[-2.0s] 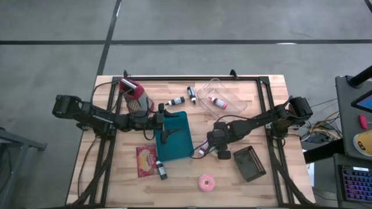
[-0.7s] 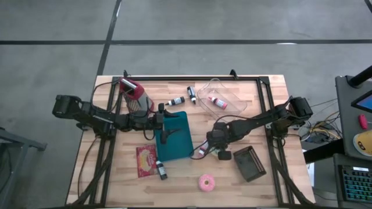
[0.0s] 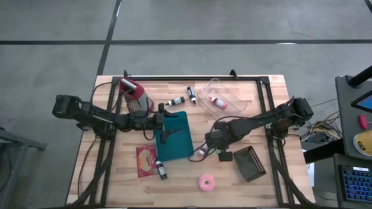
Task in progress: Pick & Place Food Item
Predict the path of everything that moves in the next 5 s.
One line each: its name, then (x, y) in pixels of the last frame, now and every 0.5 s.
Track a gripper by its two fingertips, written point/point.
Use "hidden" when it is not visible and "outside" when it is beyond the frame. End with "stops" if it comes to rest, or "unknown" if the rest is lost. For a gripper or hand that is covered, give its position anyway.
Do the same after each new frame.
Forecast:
green donut: hidden hidden hidden (241, 151) (246, 155) (249, 158) (249, 159) (248, 160) hidden hidden hidden
robot's right gripper: (218, 146)/(218, 146) (224, 151)/(224, 150) (229, 151)/(229, 151) (237, 149)/(237, 149) (245, 153)/(245, 152) (249, 157)/(249, 157) (248, 159)/(248, 159) (247, 160)/(247, 159) (246, 161)/(246, 155) (244, 158)/(245, 152) (237, 151)/(237, 143)

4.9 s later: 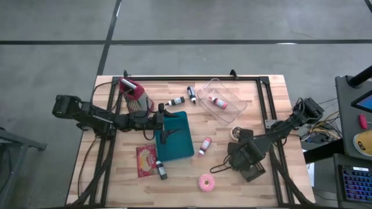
robot's left gripper: (180, 117)/(181, 129) (180, 116)/(181, 129) (179, 129)/(178, 141) (172, 139)/(170, 151) (165, 144)/(161, 156) (162, 157)/(156, 170) (164, 165)/(156, 176) (165, 168)/(156, 177) (166, 168)/(157, 175) (169, 166)/(160, 174) (168, 169)/(160, 177)
robot's right gripper: (239, 152)/(240, 145) (225, 146)/(225, 139) (214, 146)/(215, 139) (215, 147)/(216, 140) (217, 151)/(217, 143) (217, 151)/(218, 144) stops

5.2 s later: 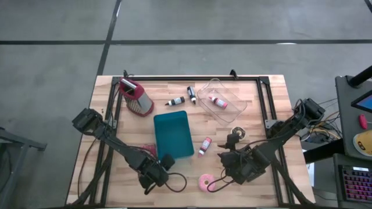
dark bottle with white label: hidden hidden hidden hidden hidden (164, 164) (163, 163) (163, 163) (166, 160) (171, 154) (176, 147)
teal tray: (174, 135) (174, 135) (174, 135) (174, 135) (174, 134) (175, 132) (175, 131) (175, 131) (175, 130) (175, 128) (175, 126)
robot's left gripper: (168, 170)/(161, 177) (168, 170)/(160, 176) (167, 171)/(161, 176) (166, 172)/(163, 175) (169, 172)/(166, 175) (172, 168)/(168, 171) (169, 169)/(166, 173) (169, 172)/(166, 175) (175, 163)/(172, 167) (180, 155)/(177, 159) (185, 150)/(183, 153)
robot's right gripper: (218, 153)/(218, 146) (218, 153)/(218, 146) (218, 154)/(218, 146) (218, 154)/(218, 146) (218, 154)/(218, 147) (211, 161)/(211, 153) (210, 166)/(209, 158) (210, 166)/(209, 158) (208, 164)/(208, 156) (204, 162)/(204, 151) (199, 162)/(199, 150)

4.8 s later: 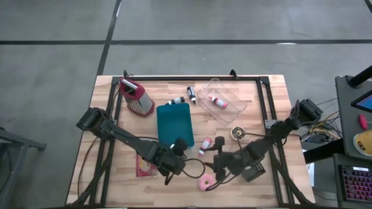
dark bottle with white label: (174, 150) (180, 142) (184, 138) (187, 136) (188, 136) (188, 136) (188, 135) hidden hidden hidden hidden
robot's left gripper: (184, 153)/(181, 157) (188, 144)/(186, 148) (193, 140)/(191, 144) (195, 138)/(193, 142) (196, 138)/(194, 142) (197, 138)/(195, 142) (197, 138)/(195, 142) (198, 138)/(195, 141) (198, 137)/(195, 141) (200, 136)/(196, 142) (198, 131)/(194, 139)
robot's right gripper: (202, 162)/(202, 151) (197, 159)/(197, 148) (196, 155)/(197, 144) (195, 151)/(196, 141) (195, 148)/(196, 139) (195, 146)/(196, 139) stops

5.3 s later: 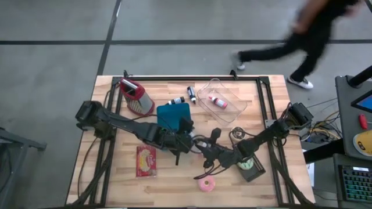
dark bottle with white label: (191, 135) (193, 131) (195, 128) (196, 125) (197, 126) (197, 126) (199, 123) (203, 116) (214, 105) (216, 103) (218, 101)
robot's left gripper: (194, 127)/(190, 135) (186, 123)/(182, 131) (183, 121)/(180, 129) (185, 128)/(181, 137) (193, 142)/(188, 151) (188, 153)/(180, 162) (171, 130)/(168, 141) (165, 128)/(163, 138) stops
robot's right gripper: (195, 144)/(197, 139) (196, 143)/(197, 138) (198, 139)/(199, 135) (200, 135)/(202, 131) (201, 136)/(202, 132) (201, 137)/(202, 132) (201, 137)/(202, 132) (206, 126)/(208, 122) (217, 114)/(219, 110) (218, 108)/(220, 104) (219, 106)/(221, 102)

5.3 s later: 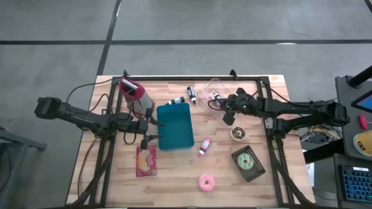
dark bottle with white label: (219, 99) (222, 102) (226, 105) (229, 107) (230, 108) (230, 108) hidden hidden hidden (230, 109) (230, 109)
robot's right gripper: (220, 106)/(222, 102) (225, 109)/(227, 106) (228, 111)/(230, 107) (230, 109)/(232, 105) (231, 108)/(233, 104) (231, 110)/(234, 104) (227, 105)/(230, 99) (223, 105)/(226, 98) (219, 114)/(220, 106) (219, 131)/(218, 123) (217, 155)/(214, 146)

